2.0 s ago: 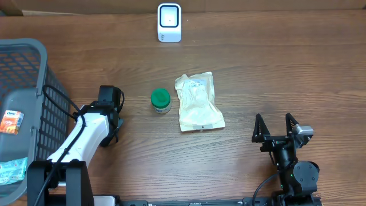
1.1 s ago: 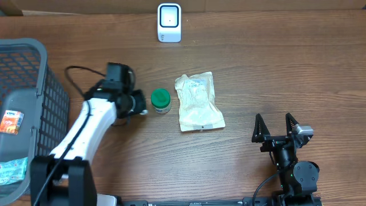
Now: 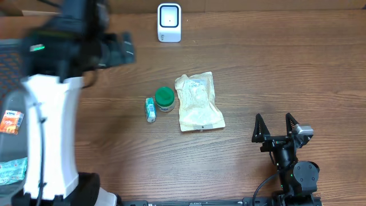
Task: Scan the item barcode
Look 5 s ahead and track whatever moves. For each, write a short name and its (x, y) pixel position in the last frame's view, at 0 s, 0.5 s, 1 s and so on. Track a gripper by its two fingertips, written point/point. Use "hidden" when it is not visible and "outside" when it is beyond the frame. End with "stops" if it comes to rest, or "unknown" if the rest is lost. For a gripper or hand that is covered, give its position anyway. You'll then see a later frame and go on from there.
orange tissue pack: (11, 122) (11, 122) (11, 122) hidden hidden hidden hidden hidden hidden (101, 66) (162, 95)
robot's left gripper: (91, 60)/(126, 50) outside outside/(9, 95) (9, 128)/(30, 110) (3, 128)/(24, 112) (6, 129)/(21, 117) (18, 123)/(18, 123) (18, 121)/(18, 121) (8, 80)/(8, 80) (121, 66)/(121, 66) (179, 94)/(179, 94)

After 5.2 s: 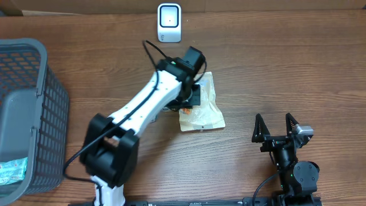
orange tissue pack: (186, 106) (203, 112) (220, 117) (237, 122) stops
robot's left gripper: (189, 105)/(189, 105) (222, 101)/(224, 102) (204, 102)/(231, 107) (93, 57)/(127, 43) outside/(11, 87) (12, 160)/(28, 131) (20, 169)/(36, 145) (21, 173)/(36, 153) (19, 176)/(33, 158) (25, 173)/(25, 173) (9, 151)/(11, 149)

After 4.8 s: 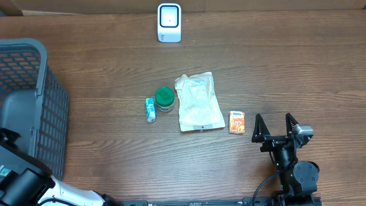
teal packet: (11, 171) (11, 171) (11, 171) (11, 171) (19, 161) (27, 148) (33, 136) (31, 140) (31, 140) (5, 88) (69, 38)
robot's left gripper: (11, 161)/(11, 161) (13, 172)/(37, 148) (19, 185)/(43, 160) (27, 177)/(34, 169) (33, 163)/(33, 163) (36, 133)/(36, 133) (24, 140)/(44, 119) (46, 136)/(47, 135) (47, 140)/(48, 139) (10, 87)/(10, 86) (82, 52)/(82, 52)

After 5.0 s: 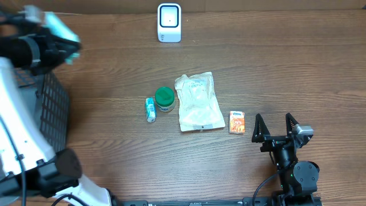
teal packet: (63, 37) (113, 70) (130, 110) (130, 113) stops
robot's left gripper: (76, 51)/(76, 50) (125, 89)/(125, 89) (122, 115)/(142, 113) (114, 96)/(141, 93) (46, 79)/(87, 68) (38, 94)/(81, 83) (42, 90)/(83, 79) (46, 87)/(86, 77) (46, 87)/(86, 77) (45, 68)/(85, 57) (3, 95)/(41, 74)
robot's right gripper: (258, 116)/(285, 114) (258, 116)/(285, 114) (258, 116)/(285, 114) (258, 116)/(285, 114) (258, 116)/(285, 114) (258, 116)/(285, 114) (258, 116)/(285, 114) (258, 115)/(286, 113) (249, 119)/(276, 113) (244, 123)/(269, 114) (242, 124)/(268, 113)

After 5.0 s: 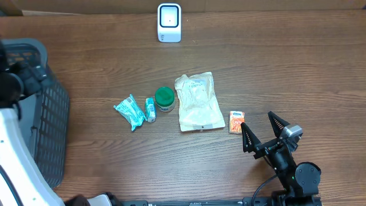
robot's left gripper: (2, 97)/(38, 76) (7, 99)/(40, 77) stops
robot's right gripper: (242, 124)/(268, 113) (238, 128)/(262, 115) (235, 133)/(257, 117) (234, 119)/(257, 113) (229, 112)/(232, 112) (229, 121)/(230, 121) (228, 129)/(229, 130) (227, 129)/(228, 129) (225, 127)/(225, 127) (227, 133)/(227, 133) (251, 128)/(251, 128)

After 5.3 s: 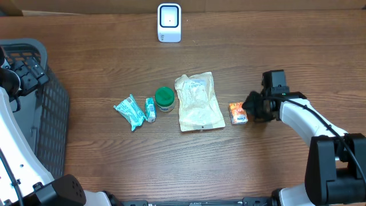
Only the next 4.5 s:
orange tissue pack: (238, 113) (238, 113) (238, 113) (237, 110) (237, 109) (235, 113) (235, 114) (234, 114) (233, 114) (225, 89)
robot's right gripper: (247, 107)/(247, 107) (234, 103)/(249, 111) (237, 117)/(246, 122) (240, 117)/(247, 121) (241, 117)/(242, 118) (240, 120)/(240, 121) (237, 116)/(245, 121) (238, 118)/(245, 122) (237, 119)/(238, 120) (229, 96)/(229, 96)

